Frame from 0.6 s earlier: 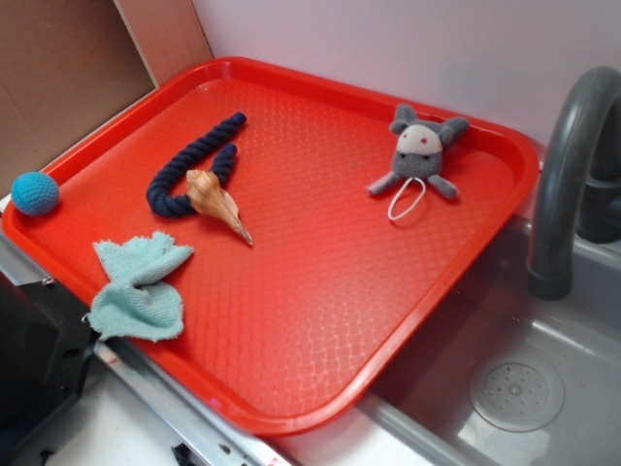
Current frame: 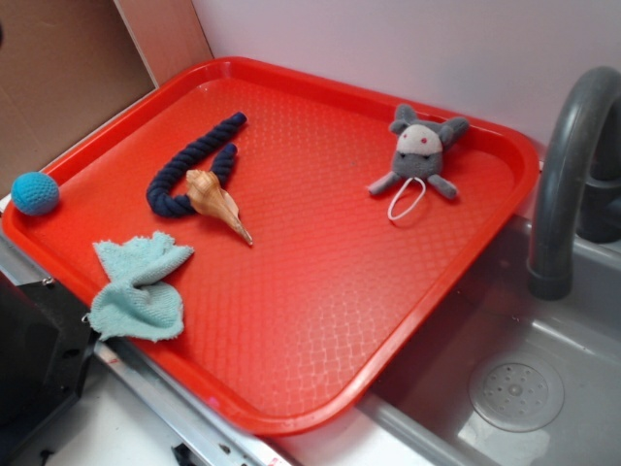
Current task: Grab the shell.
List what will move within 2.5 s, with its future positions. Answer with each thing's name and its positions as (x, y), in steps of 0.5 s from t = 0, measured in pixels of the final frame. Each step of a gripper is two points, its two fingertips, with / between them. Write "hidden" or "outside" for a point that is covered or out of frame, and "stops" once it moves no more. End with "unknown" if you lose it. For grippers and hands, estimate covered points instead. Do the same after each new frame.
robot's right gripper: outside (7, 46)/(89, 16) (137, 137)/(208, 96) (175, 184)/(238, 145) (188, 220)/(248, 186) (198, 219)/(244, 194)

